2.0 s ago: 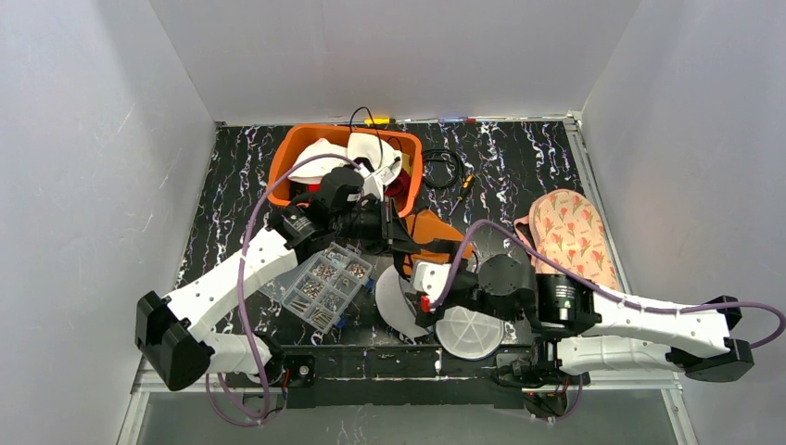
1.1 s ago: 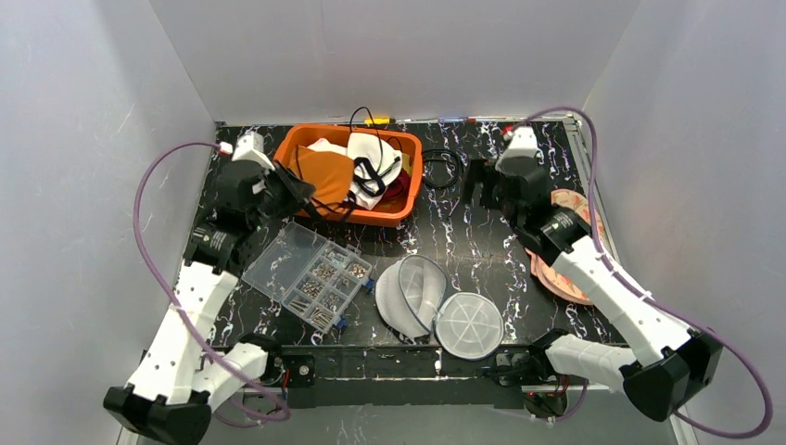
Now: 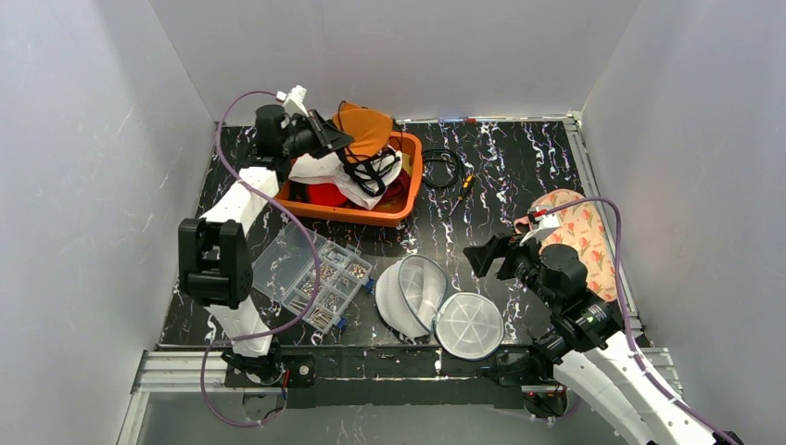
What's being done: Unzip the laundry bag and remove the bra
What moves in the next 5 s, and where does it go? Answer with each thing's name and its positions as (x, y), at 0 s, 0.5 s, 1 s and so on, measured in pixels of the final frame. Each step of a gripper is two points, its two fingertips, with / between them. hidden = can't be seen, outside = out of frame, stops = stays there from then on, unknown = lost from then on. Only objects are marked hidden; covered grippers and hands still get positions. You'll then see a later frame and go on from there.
orange bra with black straps: (365, 135) (370, 154) (361, 171) stops
robot's left gripper: (351, 140)/(353, 139) (358, 158)/(359, 157) (346, 181)/(362, 170) (322, 166)/(349, 153) (361, 176)/(365, 174) (362, 180)/(364, 179) (357, 172)/(363, 169) (358, 169)/(366, 166) (370, 164)/(377, 161) (374, 169)/(381, 166) (356, 163)/(372, 157)

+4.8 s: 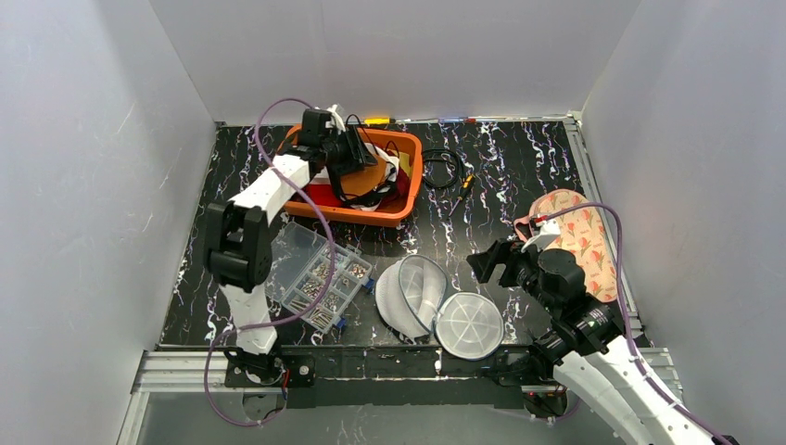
white mesh laundry bag: (437, 309) (437, 309) (437, 309) (437, 309) (436, 307) (428, 305) (422, 304) (422, 304) (428, 284) (432, 267) (429, 269)
robot's left gripper: (366, 168)/(378, 163) (352, 201)/(385, 207) (362, 248)/(398, 266) (389, 249)/(411, 266) (395, 261)/(399, 264) (371, 261)/(373, 262) (366, 269)/(368, 269) (365, 270)/(367, 270) (370, 274)/(372, 274) (385, 267)/(387, 266) (380, 280)/(381, 280)
robot's right gripper: (469, 256)/(498, 255) (476, 254)/(507, 258) (470, 266)/(499, 272) (467, 273)/(495, 280) (467, 274)/(494, 281) (470, 273)/(498, 282) (473, 290)/(495, 300) (484, 306)/(492, 310) (486, 291)/(486, 291) (486, 205)/(486, 205) (483, 254)/(485, 254)

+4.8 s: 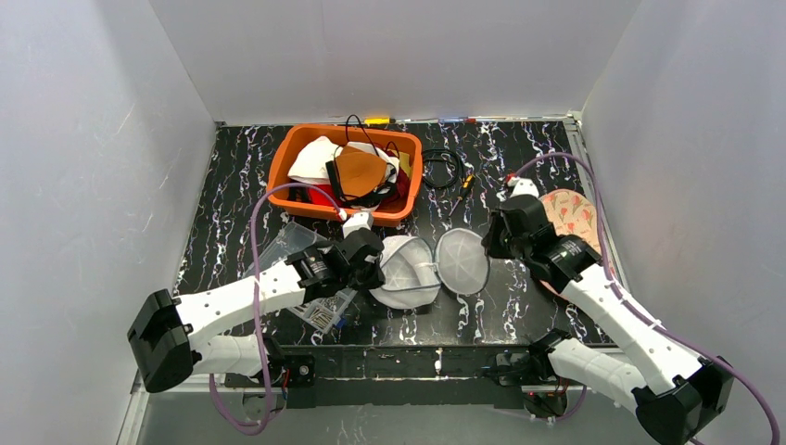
white mesh laundry bag: (429, 268) (430, 272) (426, 268) (426, 268) (426, 268) (428, 256) (434, 241) (438, 256) (440, 251) (437, 256) (429, 260)
robot's left gripper: (382, 277)/(384, 277) (381, 280)/(382, 280) (379, 282)/(381, 282) (378, 284)/(379, 283) (376, 285)/(377, 285) (378, 281)/(379, 281) (399, 240)/(401, 240) (397, 271)/(401, 271) (402, 268)/(407, 268) (397, 271)/(408, 271) (378, 268)/(402, 267)
robot's right gripper: (484, 241)/(484, 241) (473, 255)/(496, 260) (481, 286)/(501, 297) (484, 260)/(501, 268) (481, 254)/(491, 257) (484, 223)/(484, 223) (489, 166)/(489, 166) (481, 212)/(481, 212) (486, 214)/(486, 214) (481, 214)/(481, 214) (437, 230)/(437, 230)

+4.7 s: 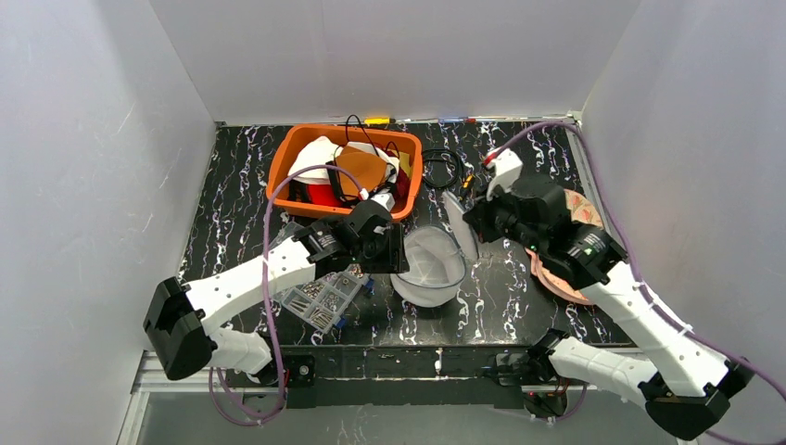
white mesh laundry bag: (434, 257) (425, 263) (424, 268) (423, 268) (422, 268) (425, 267) (423, 263) (418, 259) stops
robot's left gripper: (391, 267)/(408, 267) (368, 262)/(394, 259) (394, 243)/(421, 231) (399, 241)/(424, 226) (400, 240)/(424, 225) (416, 235)/(421, 232) (408, 240)/(409, 240) (405, 242)/(407, 242) stops
robot's right gripper: (464, 215)/(464, 215) (429, 232)/(429, 232) (430, 240)/(430, 240) (429, 244)/(429, 244) (428, 244)/(428, 244) (426, 246)/(426, 246) (413, 262)/(441, 241) (447, 229)/(473, 229) (449, 248)/(463, 257) (451, 253)/(458, 267) (443, 256)/(449, 269)

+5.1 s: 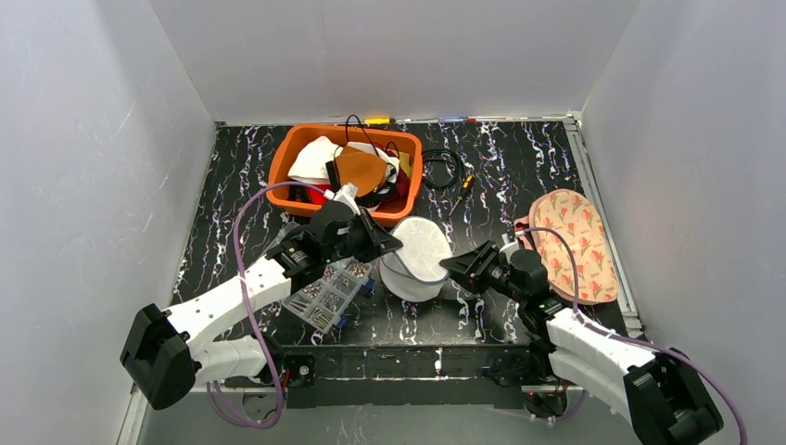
white mesh laundry bag: (415, 259) (416, 259) (419, 263) (419, 263) (420, 265) (422, 273) (428, 292) (427, 294) (430, 296) (446, 294) (440, 304)
robot's left gripper: (400, 243)/(401, 242) (393, 249)/(394, 248) (375, 257)/(390, 251) (369, 259)/(398, 254) (382, 257)/(401, 260) (394, 263)/(396, 263) (407, 293)/(408, 293) (400, 289)/(402, 289) (400, 293)/(402, 293) (428, 301)/(430, 301) (413, 303)/(415, 303)
robot's right gripper: (441, 261)/(445, 269) (443, 259)/(443, 259) (446, 262)/(446, 262) (447, 264)/(447, 264) (446, 265)/(446, 265) (446, 271)/(446, 271) (457, 289)/(457, 289) (455, 291)/(455, 291) (457, 294)/(457, 294) (472, 273)/(472, 273) (468, 299)/(468, 299)

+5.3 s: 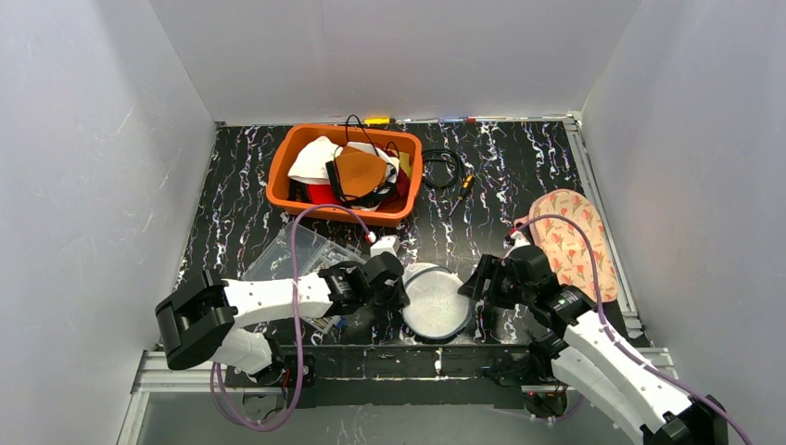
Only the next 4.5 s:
white mesh laundry bag: (436, 301) (425, 291) (428, 288) (431, 285) (433, 298) (430, 299) (427, 295) stops
robot's left gripper: (406, 300)/(408, 300) (400, 296)/(401, 296) (405, 295)/(406, 294) (395, 296)/(414, 290) (389, 276)/(401, 276) (392, 283)/(398, 283) (391, 293)/(392, 293) (398, 295)/(400, 295) (394, 298)/(400, 298) (370, 297)/(385, 295)
robot's right gripper: (459, 289)/(480, 295) (454, 298)/(471, 308) (450, 293)/(458, 300) (455, 287)/(455, 287) (463, 300)/(463, 300) (460, 301)/(460, 301) (456, 294)/(456, 294) (453, 292)/(453, 292) (446, 294)/(449, 296) (442, 292)/(449, 297)

